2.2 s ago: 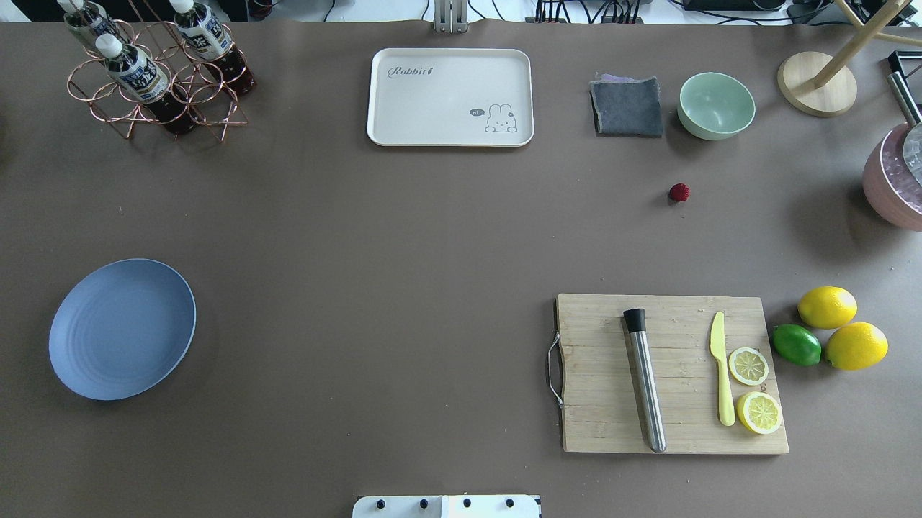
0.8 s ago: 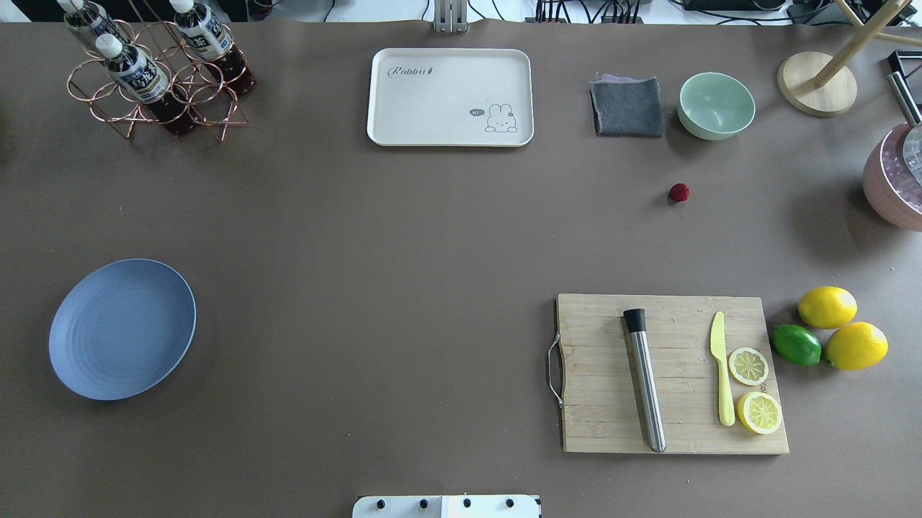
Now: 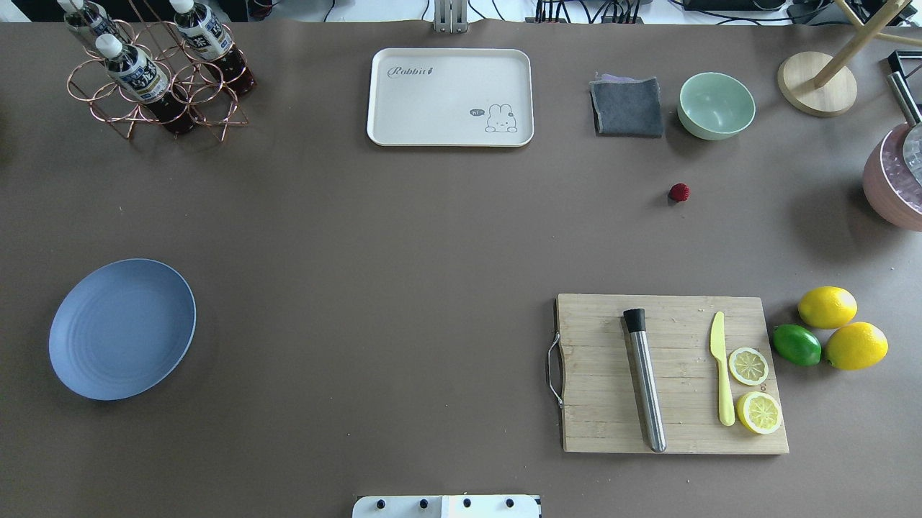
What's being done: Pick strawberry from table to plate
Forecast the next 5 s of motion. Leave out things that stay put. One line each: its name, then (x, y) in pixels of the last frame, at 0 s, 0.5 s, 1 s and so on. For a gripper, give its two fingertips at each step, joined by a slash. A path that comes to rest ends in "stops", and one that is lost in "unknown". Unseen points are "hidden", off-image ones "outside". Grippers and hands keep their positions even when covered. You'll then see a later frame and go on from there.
blue round plate: (122, 329) (122, 329) (122, 329) (122, 329) (122, 329) (122, 329) (122, 329) (122, 328) (123, 326) (155, 307) (237, 267)
robot's left gripper: outside outside outside outside outside/(30, 251) (32, 283)/(74, 283) (49, 306)/(87, 305) (54, 311)/(81, 311) (62, 314)/(72, 314) (81, 311)/(84, 311) (169, 262)/(171, 262)

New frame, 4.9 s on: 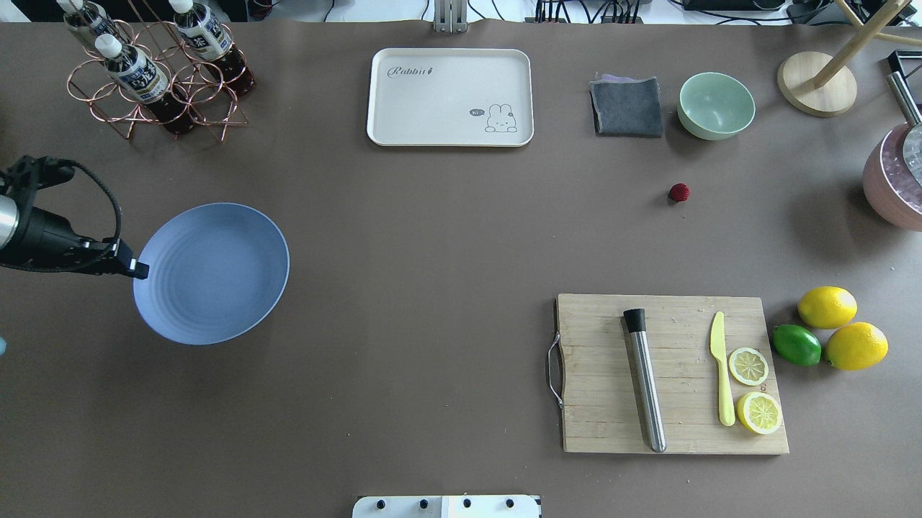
blue round plate: (212, 273) (351, 239) (420, 248) (439, 251) stops
small red strawberry: (680, 193) (680, 193) (680, 193) (680, 193) (680, 193) (680, 193) (680, 193) (680, 193) (680, 193) (679, 192) (658, 194)
robot's left gripper: (145, 273)/(147, 273) (280, 241)/(282, 240) (353, 253)/(355, 252) (370, 255)/(371, 254) (366, 259)/(380, 255) (327, 248)/(360, 238) (222, 228)/(255, 218) (110, 217)/(143, 212) (99, 217)/(132, 213) stops
robot's right gripper: outside outside outside outside (913, 206)/outside (824, 188)/(874, 181) (729, 186)/(778, 182) (667, 199)/(712, 195) (655, 203)/(695, 197) (660, 198)/(692, 191) (657, 190)/(672, 188)

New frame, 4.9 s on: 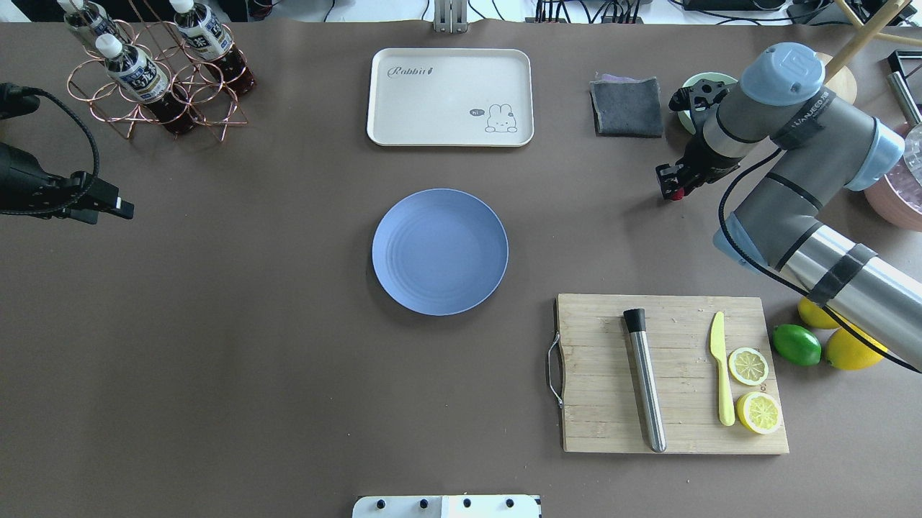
small red strawberry: (676, 191) (578, 206) (481, 254) (449, 260) (446, 263) stops
robot's left gripper: (97, 218)/(131, 213) (91, 223)/(125, 218) (91, 225)/(125, 220) (89, 224)/(123, 218) (89, 223)/(124, 217) (93, 220)/(128, 214) (76, 208)/(114, 202) outside/(42, 183) outside outside outside
robot's right gripper: (662, 194)/(678, 191) (568, 204)/(585, 204) (466, 254)/(484, 256) (438, 260)/(456, 262) (435, 265)/(453, 268) (422, 254)/(468, 260) (522, 182)/(574, 192) (719, 142)/(771, 139) outside outside outside

